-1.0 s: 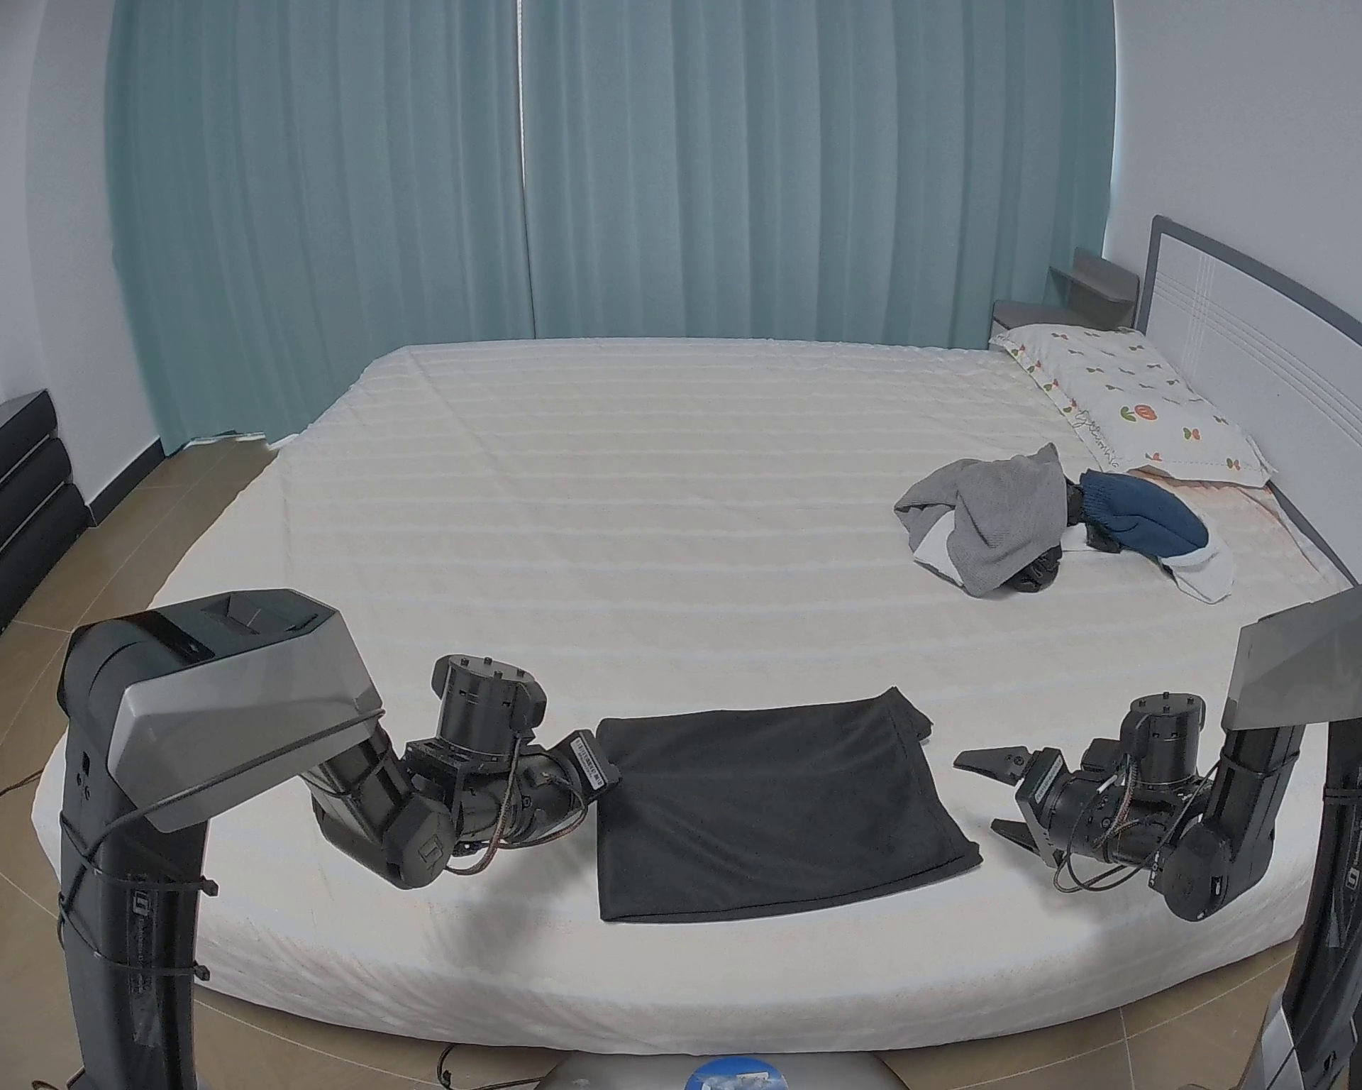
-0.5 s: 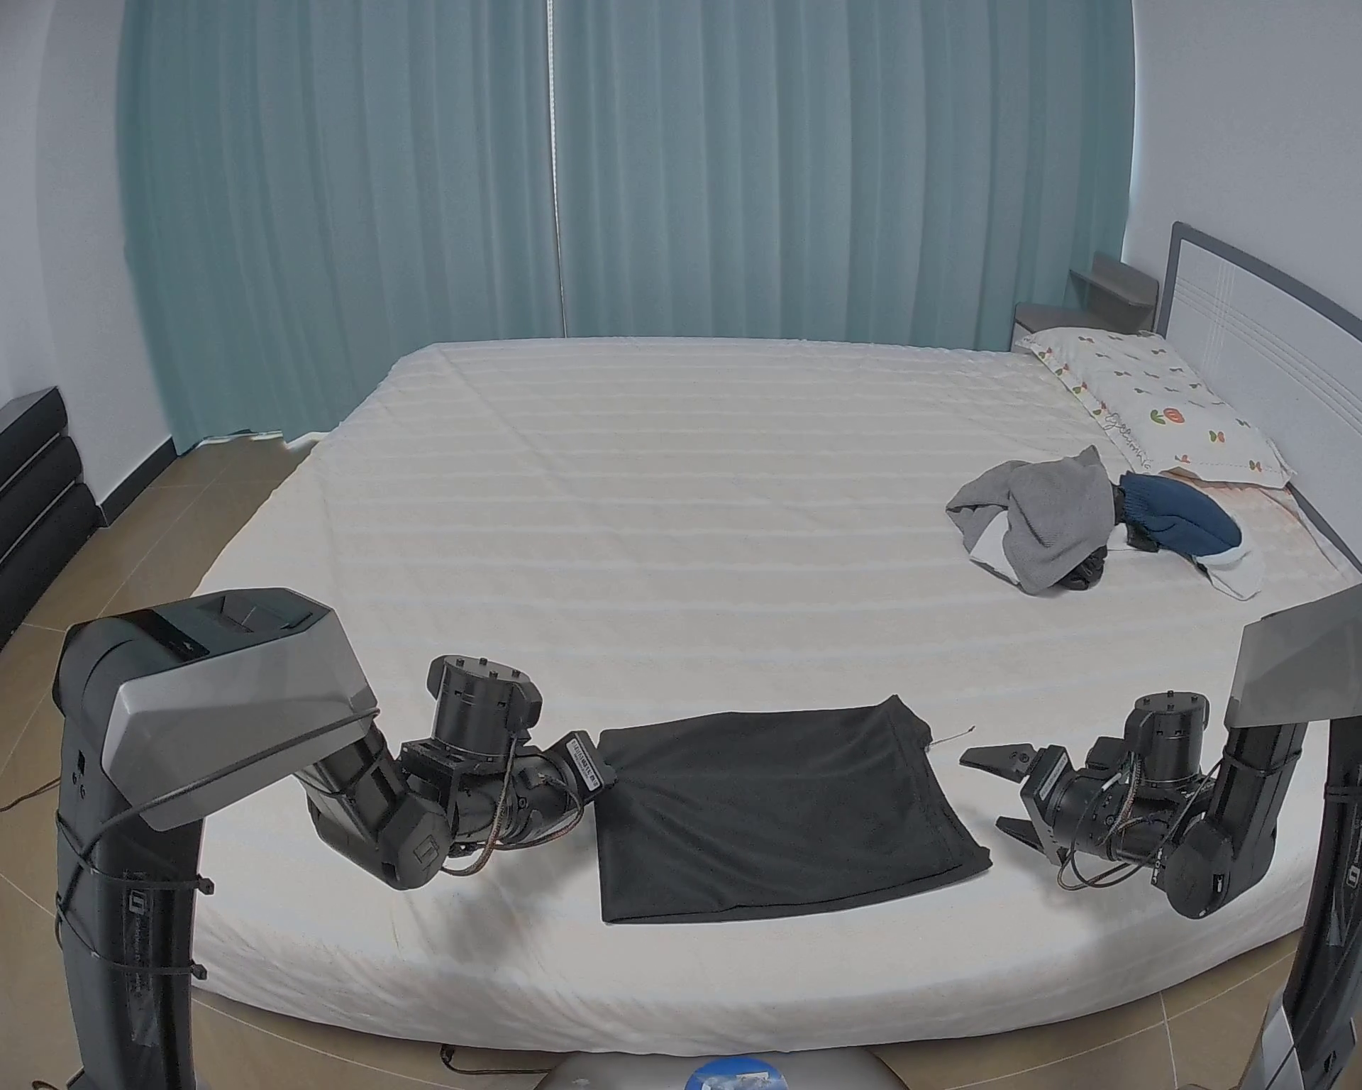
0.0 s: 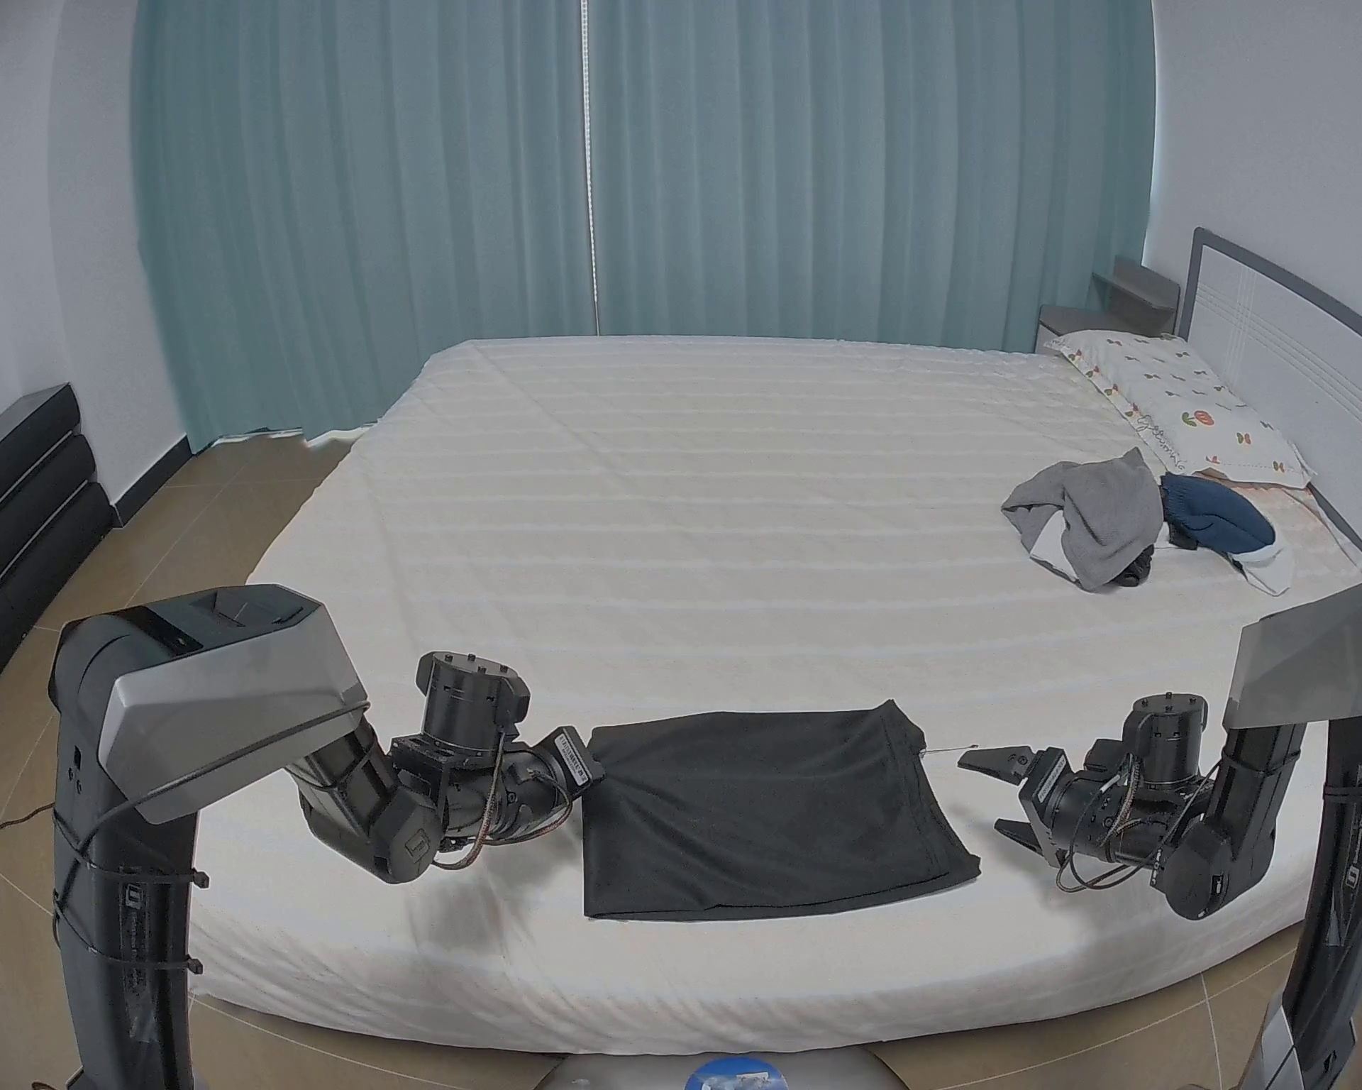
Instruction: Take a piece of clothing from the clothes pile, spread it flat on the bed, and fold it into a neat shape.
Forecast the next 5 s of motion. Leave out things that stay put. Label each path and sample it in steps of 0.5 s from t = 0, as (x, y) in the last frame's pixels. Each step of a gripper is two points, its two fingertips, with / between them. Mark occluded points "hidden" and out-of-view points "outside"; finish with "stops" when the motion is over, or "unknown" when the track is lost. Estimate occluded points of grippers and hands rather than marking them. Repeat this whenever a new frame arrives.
robot's left gripper: (589, 773)/(594, 770) (586, 765)/(591, 761) (592, 757)/(596, 754) (588, 778)/(593, 775) (582, 773)/(586, 770) (537, 797)/(609, 745) (434, 786)/(508, 725) (272, 709)/(348, 640) (115, 733)/(189, 689) outside/(66, 777) outside
robot's right gripper: (966, 751)/(1000, 814) (965, 752)/(999, 815) (963, 752)/(997, 814) (961, 756)/(996, 818) (962, 756)/(996, 819) (963, 759)/(998, 821) (968, 756)/(1003, 818) (1055, 738)/(1099, 785) (1180, 774)/(1233, 783) (1274, 829)/(1336, 776) (1335, 880)/outside

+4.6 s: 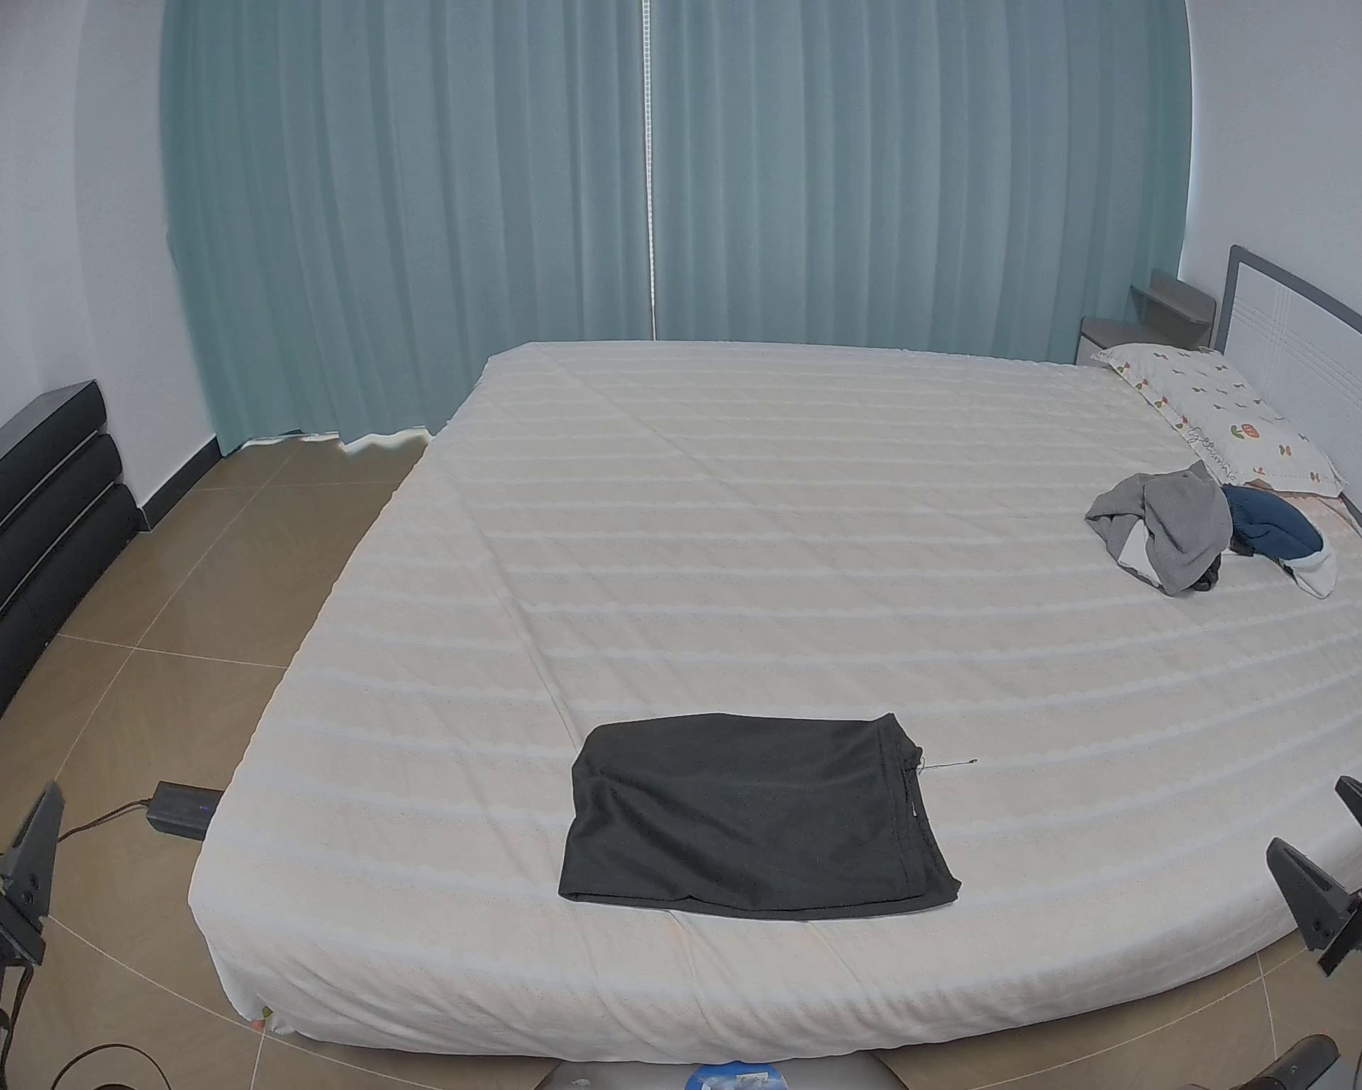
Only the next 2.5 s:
robot's left gripper: outside/(45, 796) outside outside/(11, 859) (18, 886)/(95, 907) (60, 896)/(148, 949) (64, 907)/(157, 956)
robot's right gripper: (1289, 833)/(1352, 775) (1343, 891)/outside (1353, 872)/outside (1277, 922)/(1359, 846) (1265, 931)/(1340, 880) (1272, 923)/(1346, 869)

